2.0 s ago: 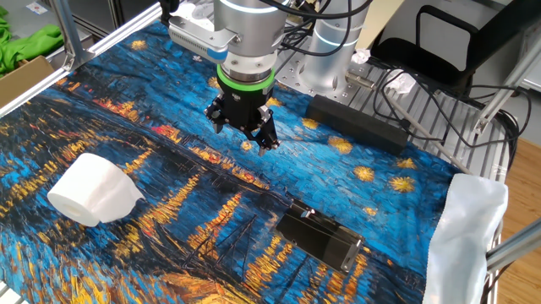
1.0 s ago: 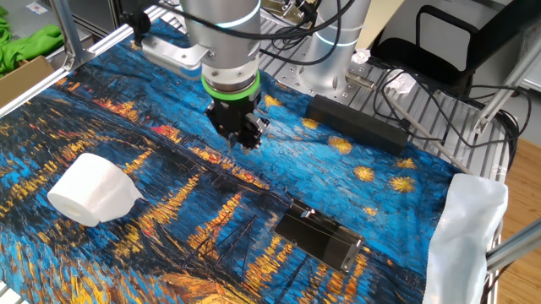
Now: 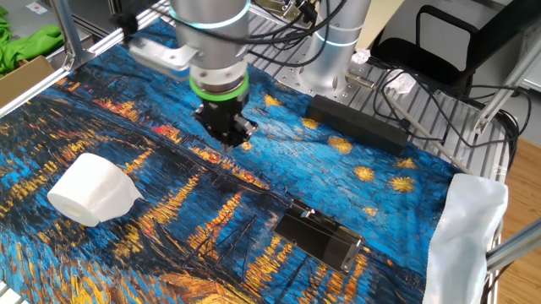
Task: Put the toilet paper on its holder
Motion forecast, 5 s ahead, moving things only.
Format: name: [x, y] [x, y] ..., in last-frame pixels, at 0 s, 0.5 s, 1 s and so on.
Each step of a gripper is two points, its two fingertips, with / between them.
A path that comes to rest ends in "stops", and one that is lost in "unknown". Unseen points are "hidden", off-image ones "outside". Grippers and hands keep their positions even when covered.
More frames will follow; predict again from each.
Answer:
gripper: [228, 149]/[228, 149] [208, 154]/[208, 154] [189, 159]/[189, 159] [174, 163]/[174, 163] [175, 164]/[175, 164] [176, 162]/[176, 162] [177, 161]/[177, 161] [176, 162]/[176, 162] [175, 164]/[175, 164] stops

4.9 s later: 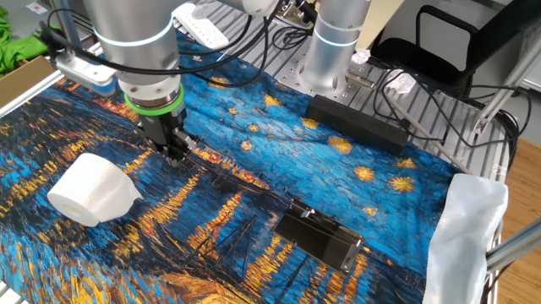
gripper: [175, 163]/[175, 163] [154, 174]/[154, 174] [134, 184]/[134, 184] [116, 193]/[116, 193] [104, 193]/[104, 193] [97, 192]/[97, 192] [96, 192]/[96, 192] [96, 192]/[96, 192] [96, 192]/[96, 192] [100, 193]/[93, 189] [102, 197]/[89, 187]

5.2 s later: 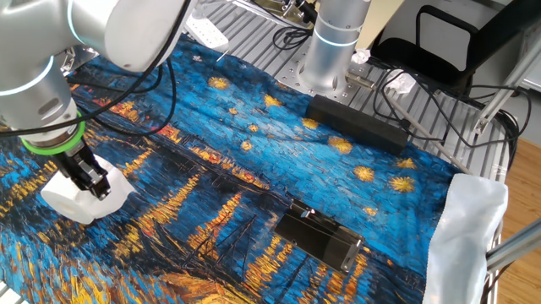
gripper: [102, 197]/[89, 186] [104, 196]/[90, 185] [102, 197]/[89, 187] [114, 199]/[94, 183] [123, 199]/[104, 182] [122, 197]/[103, 180] [123, 196]/[104, 179] [123, 197]/[102, 180] [127, 197]/[97, 176] stops

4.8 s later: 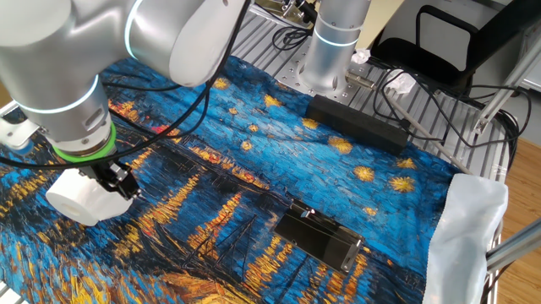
gripper: [128, 196]/[95, 178] [126, 195]/[93, 177] [116, 196]/[82, 177] [105, 192]/[72, 174] [101, 193]/[60, 170] [97, 194]/[57, 171] [101, 197]/[62, 175] [103, 200]/[65, 178] [104, 201]/[67, 179] stops

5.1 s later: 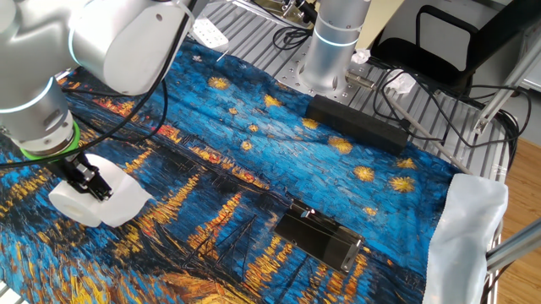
white toilet paper roll: [94, 191] [97, 192] [101, 191] [109, 188] [120, 185] [150, 174] [167, 168] [177, 165] [183, 165] [184, 169] [185, 175]
gripper: [104, 200]/[70, 180] [107, 201]/[73, 181] [110, 200]/[77, 180] [121, 197]/[88, 176] [134, 194]/[102, 169] [157, 184]/[130, 158] [171, 177]/[151, 148] [176, 172]/[166, 141] [179, 169]/[177, 137] [174, 174]/[184, 142] [171, 179]/[190, 149]

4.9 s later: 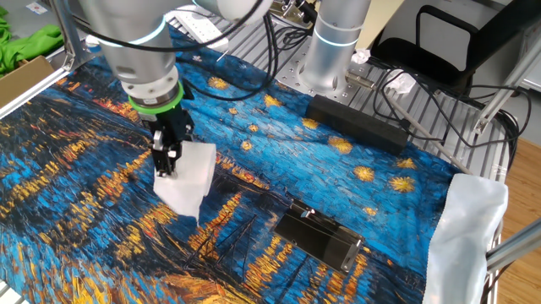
white toilet paper roll: [184, 175] [186, 177] [186, 177] [186, 177] [187, 177] [191, 177] [197, 178] [208, 184] [223, 191] [230, 194] [237, 197]
gripper: [173, 177]/[189, 146] [170, 179]/[192, 151] [170, 179]/[192, 151] [171, 179]/[192, 150] [171, 179]/[191, 151] [171, 179]/[191, 151] [179, 178]/[201, 150] [191, 183]/[214, 156] [205, 189]/[228, 161] [220, 191]/[243, 164] [231, 195]/[255, 169]

